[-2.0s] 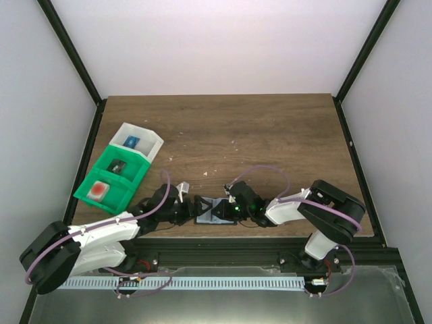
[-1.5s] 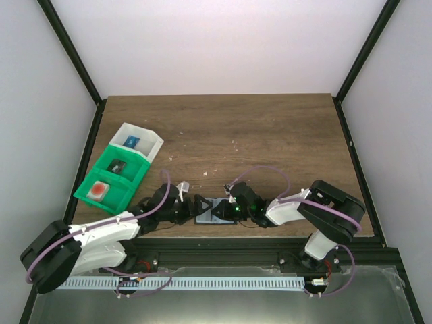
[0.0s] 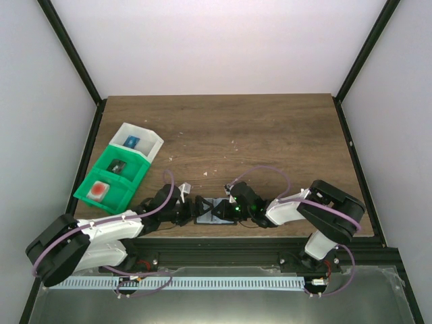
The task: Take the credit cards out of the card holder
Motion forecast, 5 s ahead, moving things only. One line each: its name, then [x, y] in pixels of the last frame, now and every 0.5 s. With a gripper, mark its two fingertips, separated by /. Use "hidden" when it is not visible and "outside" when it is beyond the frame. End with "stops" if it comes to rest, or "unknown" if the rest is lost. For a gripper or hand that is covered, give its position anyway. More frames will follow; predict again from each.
robot's left gripper: [199, 215]/[214, 208] [203, 213]/[216, 205] [198, 215]/[213, 207] [197, 215]/[212, 207] [197, 215]/[212, 207] [197, 216]/[213, 208] [198, 216]/[213, 207] [202, 214]/[215, 206] [204, 212]/[216, 205] [206, 213]/[219, 205] [207, 212]/[220, 204]

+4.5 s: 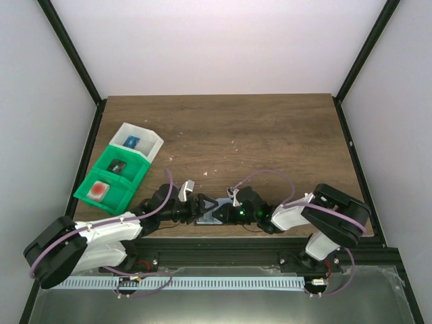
robot's left gripper: [206, 213]/[219, 205] [208, 212]/[220, 204] [208, 211]/[220, 203] [207, 211]/[220, 203] [205, 210]/[218, 202] [201, 210]/[215, 202] [191, 202]/[203, 196] [194, 207]/[207, 200] [195, 214]/[207, 204] [196, 212]/[207, 200] [188, 201]/[198, 190]
robot's right gripper: [213, 216]/[215, 216] [208, 215]/[216, 217] [205, 215]/[215, 217] [205, 216]/[211, 217] [207, 216]/[211, 217] [212, 215]/[217, 216] [226, 209]/[232, 211] [210, 207]/[215, 208] [207, 212]/[211, 213] [209, 212]/[214, 213] [211, 213]/[216, 214]

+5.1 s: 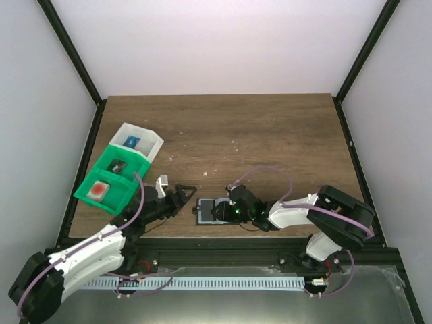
black credit card: [207, 210] [207, 210] [208, 210] [208, 210] [210, 210] [216, 209] [220, 206] [216, 202] [214, 196] [213, 190] [208, 191]
robot's left gripper: [187, 200]/[197, 190] [197, 204]/[197, 204] [201, 211]/[201, 211] [200, 211]/[200, 211] [200, 211]/[200, 211] [200, 211]/[200, 211] [196, 205]/[200, 204] [195, 180]/[201, 188] [196, 184]/[202, 200] [200, 191]/[203, 207] [200, 192]/[202, 207]
robot's right gripper: [212, 213]/[217, 213] [212, 213]/[216, 214] [212, 213]/[216, 214] [214, 214]/[215, 215] [216, 214]/[216, 214] [223, 213]/[223, 213] [227, 210]/[227, 210] [224, 206]/[224, 206] [220, 196]/[220, 196] [221, 193]/[221, 193] [215, 194]/[215, 194]

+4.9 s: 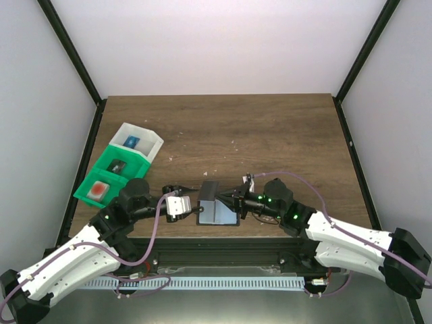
black credit card: [208, 191] [206, 191] [203, 191] [186, 177] [154, 143] [118, 157] [118, 164] [119, 165] hidden hidden hidden
robot's left gripper: [200, 192]/[202, 207] [200, 192]/[202, 204] [198, 197]/[198, 197] [195, 185]/[195, 185] [156, 144]/[156, 144] [112, 153]/[112, 153] [109, 170]/[109, 170] [108, 161]/[108, 161] [110, 159]/[110, 159] [110, 159]/[110, 159] [110, 166]/[111, 161]
robot's right gripper: [216, 194]/[216, 194] [213, 194]/[213, 194] [211, 194]/[211, 194] [216, 186]/[216, 200] [226, 192]/[227, 204] [227, 193]/[229, 204] [225, 195]/[229, 205] [220, 191]/[225, 201] [222, 188]/[227, 200] stops

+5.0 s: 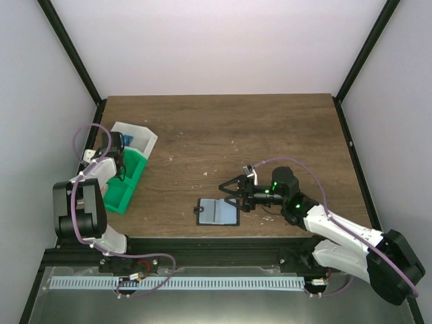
robot's left gripper: [110, 166]/[111, 162] [101, 167]/[104, 153] [106, 154]/[115, 138] [144, 143]/[153, 138] [188, 180]/[195, 180] [200, 203]/[208, 202] [197, 205]/[207, 202] [193, 209]/[202, 205] [196, 216]/[205, 210] stops
robot's right gripper: [220, 188]/[225, 200] [220, 187]/[226, 199] [221, 189]/[228, 200] [228, 198]/[237, 201] [236, 205]/[239, 206] [229, 212]/[233, 213] [211, 208]/[215, 209] [211, 212]/[214, 213] stops

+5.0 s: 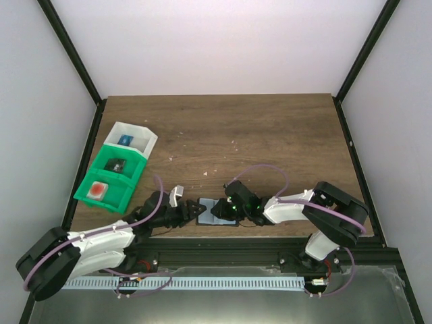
robot's left gripper: [198, 215]/[207, 209] [198, 218]/[207, 212] [199, 217]/[208, 212] [200, 217]/[209, 212] [197, 212]/[206, 207] [197, 216]/[207, 210] [199, 215]/[208, 209] [200, 214]/[210, 209] [206, 212]/[215, 206] [214, 210]/[223, 205] [208, 208]/[218, 203]
robot's right gripper: [211, 212]/[214, 213] [211, 212]/[214, 213] [211, 212]/[214, 213] [210, 213]/[213, 214] [210, 213]/[213, 214] [210, 213]/[213, 214] [210, 213]/[213, 214] [210, 214]/[214, 215] [214, 210]/[220, 212] [227, 205]/[233, 207] [230, 206]/[235, 207]

